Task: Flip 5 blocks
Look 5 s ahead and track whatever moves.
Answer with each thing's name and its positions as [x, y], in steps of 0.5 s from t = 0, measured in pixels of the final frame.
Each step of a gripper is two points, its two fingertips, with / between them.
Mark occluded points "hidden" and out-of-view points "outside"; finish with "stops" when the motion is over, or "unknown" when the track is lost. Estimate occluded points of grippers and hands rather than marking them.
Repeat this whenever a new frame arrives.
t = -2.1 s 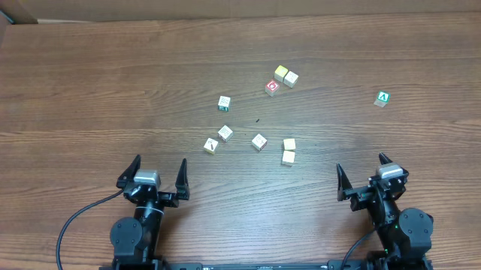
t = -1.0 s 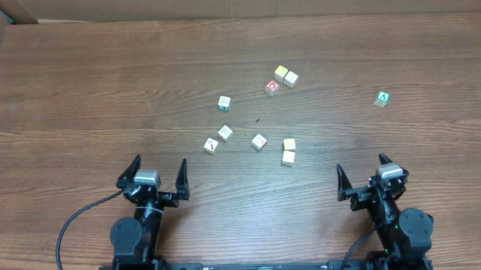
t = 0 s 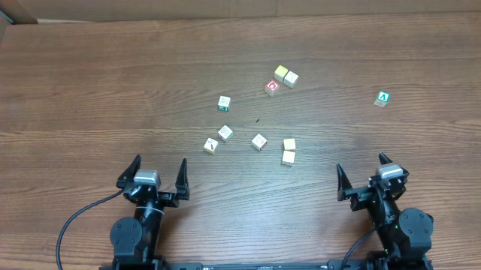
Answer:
robot's left gripper: [136, 157]/[176, 160] [136, 158]/[176, 160] [137, 158]/[176, 160] [143, 156]/[180, 159] [147, 127]/[184, 123] [153, 140]/[189, 132] stops
robot's right gripper: [338, 165]/[378, 154] [338, 165]/[378, 154] [336, 163]/[376, 150] [329, 163]/[364, 145] [313, 132]/[338, 128] [278, 156]/[308, 161] [268, 154]/[298, 157] [272, 166]/[304, 173] [276, 161]/[298, 164] [279, 159]/[292, 160] [283, 160]/[292, 161]

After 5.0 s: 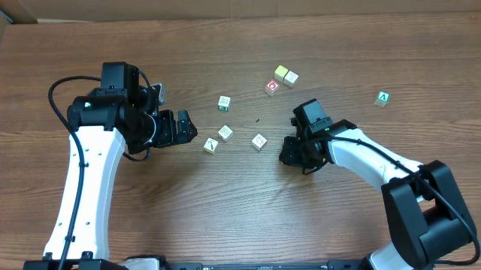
robot's right gripper: [283, 160]/[292, 161] [307, 181]/[316, 182] [307, 221]/[317, 222] [304, 216]/[313, 217] [297, 208]/[307, 209] [292, 198]/[302, 199] [292, 196]/[304, 197] [282, 181]/[299, 182] [285, 137]/[308, 137] [281, 149]/[300, 148] [284, 147]/[293, 146]

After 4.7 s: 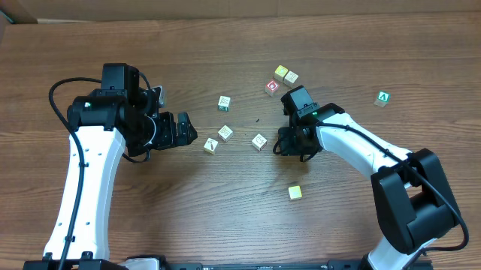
robot's left gripper: [155, 142]/[190, 133] [155, 143]/[190, 134] [155, 144]/[190, 135] [155, 144]/[190, 135] [155, 144]/[190, 135] [155, 144]/[190, 135] [155, 144]/[190, 135] [155, 144]/[190, 135] [155, 144]/[190, 135] [155, 145]/[190, 136] [192, 164]/[205, 163]
robot's right gripper: [282, 148]/[296, 147] [285, 147]/[293, 147] [292, 148]/[301, 148] [276, 189]/[284, 187] [273, 197]/[281, 197] [271, 198]/[279, 197] [268, 196]/[281, 195] [265, 195]/[281, 193] [261, 188]/[281, 186] [269, 160]/[294, 160] [315, 137]/[328, 140]

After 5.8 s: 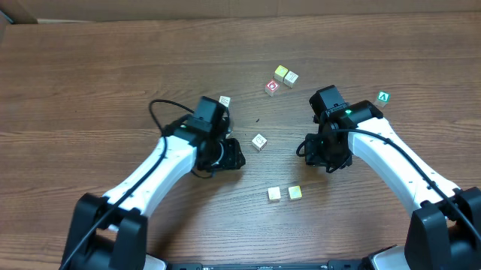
pale yellow wooden block: [274, 194] [274, 194] [275, 194] [277, 195] [280, 195] [281, 195] stops
robot's left gripper: [228, 162]/[241, 160] [254, 194]/[254, 194] [262, 196]/[262, 196] [267, 196]/[267, 196] [275, 207]/[275, 207] [275, 207]/[275, 207] [275, 200]/[275, 200] [271, 196]/[271, 196] stops
robot's right gripper: [309, 161]/[323, 162] [312, 167]/[324, 168] [315, 181]/[327, 183] stops

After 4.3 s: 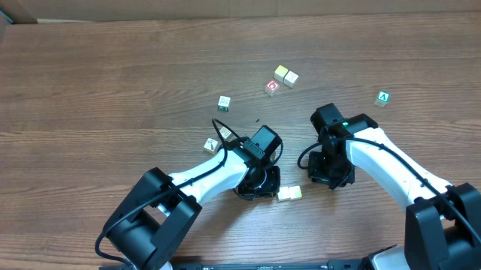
robot's left gripper: [274, 194]/[274, 194] [275, 194]/[275, 194] [272, 181]/[272, 181] [280, 177]/[280, 177] [281, 184]/[281, 184] [282, 185]/[282, 185] [282, 185]/[282, 185] [283, 185]/[284, 185] [285, 186]/[285, 186] [284, 184]/[284, 184] [259, 195]/[259, 195]

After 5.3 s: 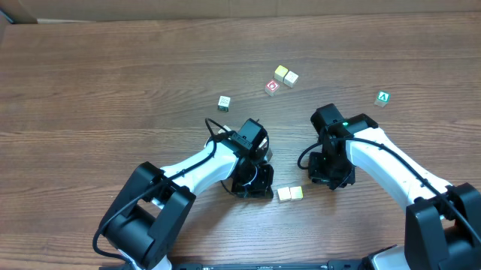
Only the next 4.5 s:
white block with red side: [259, 142] [259, 142] hidden hidden hidden [259, 142] hidden hidden hidden [235, 164]
robot's left gripper: [271, 197]/[271, 197] [275, 191]/[275, 191] [278, 191]/[278, 191] [273, 188]/[273, 188] [254, 141]/[272, 140] [252, 132]/[272, 139] [256, 135]/[269, 141] [257, 142]/[264, 145] [243, 143]/[247, 144] [238, 180]/[242, 181]
robot's right gripper: [315, 182]/[326, 184] [315, 182]/[326, 184] [315, 182]/[326, 184] [315, 182]/[326, 184] [311, 184]/[332, 186] [312, 186]/[334, 188] stops

